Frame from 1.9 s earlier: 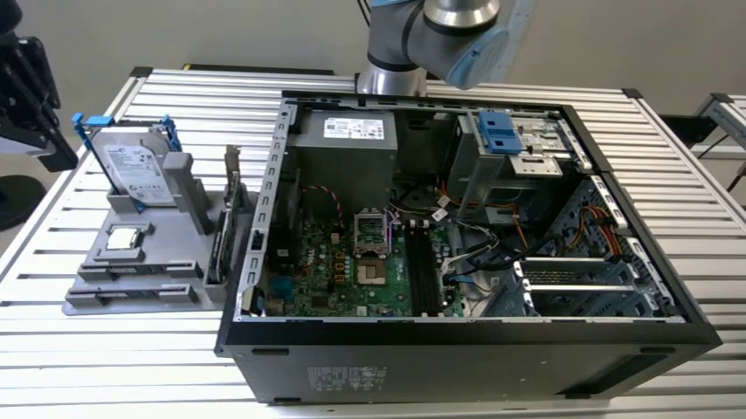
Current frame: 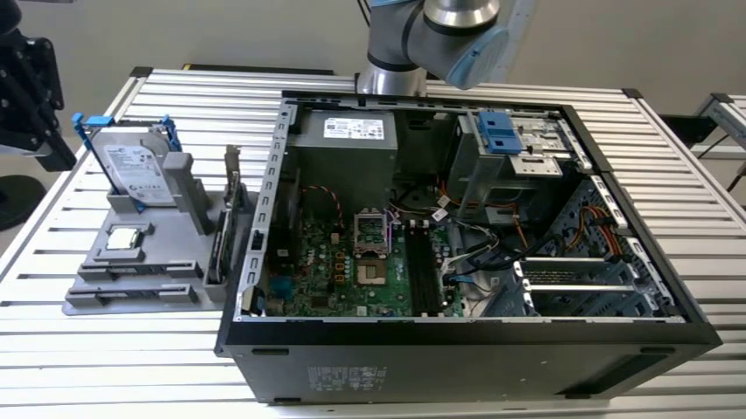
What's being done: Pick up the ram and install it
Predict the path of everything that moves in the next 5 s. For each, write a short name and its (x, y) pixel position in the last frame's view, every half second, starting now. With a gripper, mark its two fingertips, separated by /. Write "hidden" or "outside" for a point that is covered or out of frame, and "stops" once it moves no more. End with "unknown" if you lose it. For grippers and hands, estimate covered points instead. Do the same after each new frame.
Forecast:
gripper: (62, 166)/(62, 166) (61, 166)/(61, 166) (60, 166)/(60, 166) (29, 191)/(70, 125) (28, 191)/(68, 125) (26, 191)/(67, 125) (28, 192)/(68, 126) (33, 197)/(72, 131) (37, 202)/(75, 136) (41, 206)/(78, 140) (44, 209)/(81, 144)

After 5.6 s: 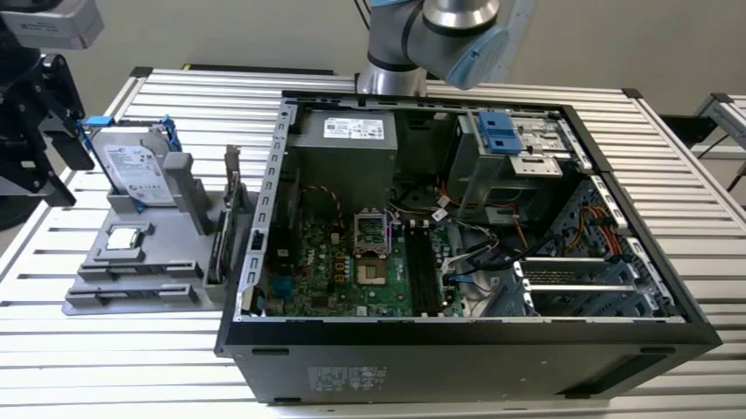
gripper: (48, 213)/(84, 147) (51, 216)/(86, 151) (54, 220)/(88, 154) (57, 224)/(91, 159) (60, 228)/(93, 163) (64, 232)/(96, 167) (68, 236)/(99, 171) (69, 238)/(100, 173) (70, 239)/(101, 174) (72, 242)/(103, 178) (75, 246)/(106, 182)

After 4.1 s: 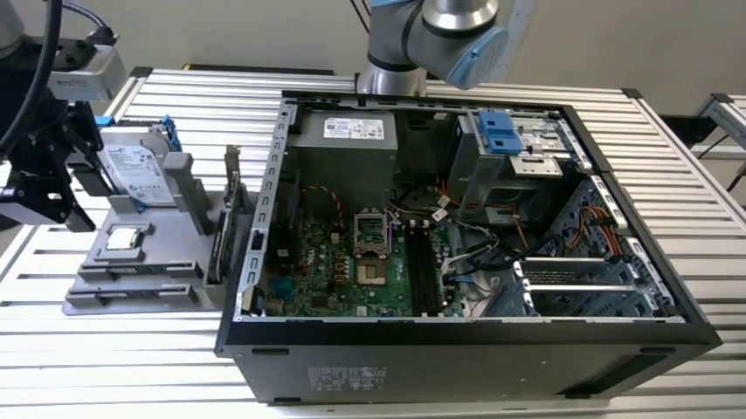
gripper: (71, 239)/(101, 175) (73, 243)/(104, 179) (75, 246)/(106, 183) (78, 249)/(108, 186) (80, 253)/(110, 189) (81, 258)/(111, 194) (83, 262)/(112, 198) (84, 267)/(113, 202) (86, 270)/(114, 206) (87, 274)/(116, 210) (89, 278)/(117, 213)

